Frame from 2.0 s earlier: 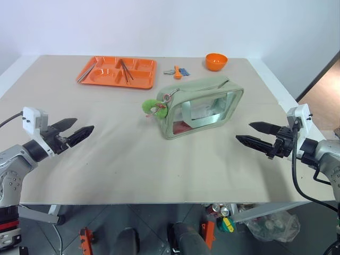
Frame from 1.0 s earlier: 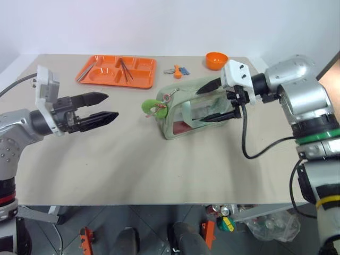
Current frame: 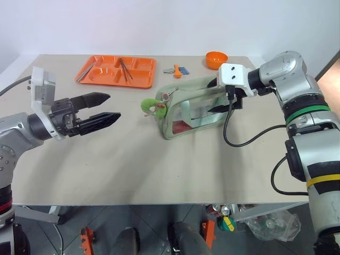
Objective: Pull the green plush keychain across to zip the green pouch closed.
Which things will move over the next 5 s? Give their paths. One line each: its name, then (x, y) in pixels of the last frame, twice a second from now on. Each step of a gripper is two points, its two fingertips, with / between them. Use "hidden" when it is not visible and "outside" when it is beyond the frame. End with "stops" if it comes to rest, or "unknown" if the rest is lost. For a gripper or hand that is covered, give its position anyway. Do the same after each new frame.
green zip pouch with clear window: (199, 107) (199, 107) (199, 107) (183, 113) (161, 123) (149, 126) (138, 132) (136, 136) (136, 136) (135, 137) (140, 135)
green plush keychain: (154, 108) (155, 108) (155, 109) (137, 107) (108, 102) (99, 97) (95, 107) (91, 113) (90, 113) (90, 114) (92, 118)
left gripper: (110, 96)/(121, 114) (111, 95)/(122, 113) (111, 95)/(122, 112) (95, 85)/(107, 98) (81, 79)/(92, 88) (72, 75)/(83, 83) (73, 73)/(83, 80) (72, 76)/(82, 82) (70, 86)/(79, 91) (68, 96)/(77, 100) (69, 105)/(79, 109)
right gripper: (207, 87)/(208, 111) (209, 91)/(208, 109) (211, 96)/(208, 105) (196, 101)/(192, 108) (173, 110)/(170, 116) (160, 114)/(157, 119) (156, 102)/(155, 122) (166, 102)/(168, 127) (177, 115)/(175, 140) (188, 129)/(183, 153) (190, 131)/(186, 145)

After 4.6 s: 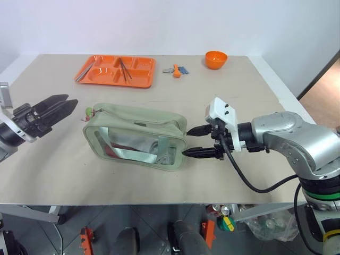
green zip pouch with clear window: (135, 137) (141, 135) (147, 133) (149, 133) (148, 133) (148, 132) (147, 131) (146, 132) stops
green plush keychain: (90, 114) (92, 119) (95, 123) (95, 126) (95, 126) (93, 107) (92, 88) (121, 91) (135, 108) (132, 110) (132, 111)
left gripper: (69, 95)/(78, 100) (69, 107)/(79, 112) (69, 119)/(80, 123) (80, 133)/(92, 138) (91, 130)/(99, 134) (90, 107)/(96, 111) (89, 84)/(93, 88) (119, 81)/(122, 88) (130, 91)/(135, 107) (111, 89)/(121, 108) (94, 90)/(104, 105)
right gripper: (186, 133)/(182, 153) (191, 130)/(187, 143) (195, 127)/(192, 134) (196, 126)/(193, 130) (195, 126)/(193, 131) (195, 126)/(192, 130) (194, 125)/(192, 129) (193, 125)/(191, 129) stops

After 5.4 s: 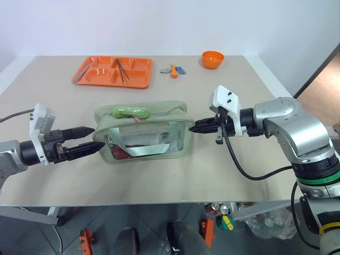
green zip pouch with clear window: (144, 132) (144, 132) (144, 130) (145, 130) (146, 130) (148, 130) stops
green plush keychain: (131, 113) (134, 111) (135, 107) (138, 105) (141, 105) (142, 104) (143, 103) (144, 101) (149, 103) (182, 87) (219, 103)
left gripper: (95, 130)/(105, 144) (106, 130)/(108, 132) (106, 126)/(108, 127) (107, 124)/(110, 126) (108, 123)/(111, 125) stops
right gripper: (191, 126)/(189, 130) (191, 125)/(189, 129) (191, 124)/(188, 128) (199, 97)/(193, 110) (214, 54)/(200, 80) (176, 66)/(168, 89) (160, 80)/(155, 98) (148, 91)/(145, 103) (152, 95)/(150, 100) (188, 76)/(185, 82) (224, 94)/(222, 98)

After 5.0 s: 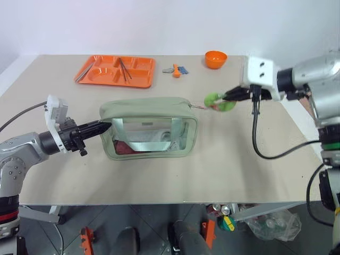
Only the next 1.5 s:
green plush keychain: (219, 103) (208, 139) (202, 148) (193, 149)
left gripper: (109, 123)/(112, 124) (110, 120)/(113, 122) (110, 120)/(113, 121) (97, 106)/(107, 114)
right gripper: (224, 94)/(222, 98) (208, 132)/(207, 135) (200, 141)/(199, 145) (219, 114)/(214, 134)

